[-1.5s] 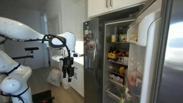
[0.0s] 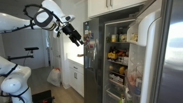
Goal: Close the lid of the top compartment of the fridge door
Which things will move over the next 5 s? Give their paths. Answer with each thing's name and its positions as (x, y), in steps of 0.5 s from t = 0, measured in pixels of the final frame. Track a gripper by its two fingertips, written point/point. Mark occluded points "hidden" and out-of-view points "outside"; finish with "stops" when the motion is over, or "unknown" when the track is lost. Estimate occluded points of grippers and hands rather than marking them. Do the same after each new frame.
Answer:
gripper: (83, 44)/(79, 46) (91, 21)/(88, 26) (106, 5)/(102, 12) outside/(115, 4) outside/(123, 6) (142, 7)/(133, 13) (136, 14)/(133, 16) (133, 19)/(133, 19) (135, 18)/(135, 18) (140, 18)/(140, 18) (141, 20)/(141, 20)

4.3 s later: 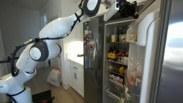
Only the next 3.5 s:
clear plastic compartment lid: (136, 24) (136, 25) (134, 28) (133, 32) stops
gripper: (138, 17)/(138, 17) (141, 20)/(141, 20) (138, 22)/(138, 22) (131, 32)/(131, 32) (117, 39)/(117, 39) (99, 37)/(99, 37) (92, 33)/(88, 34) (89, 29)/(80, 31)

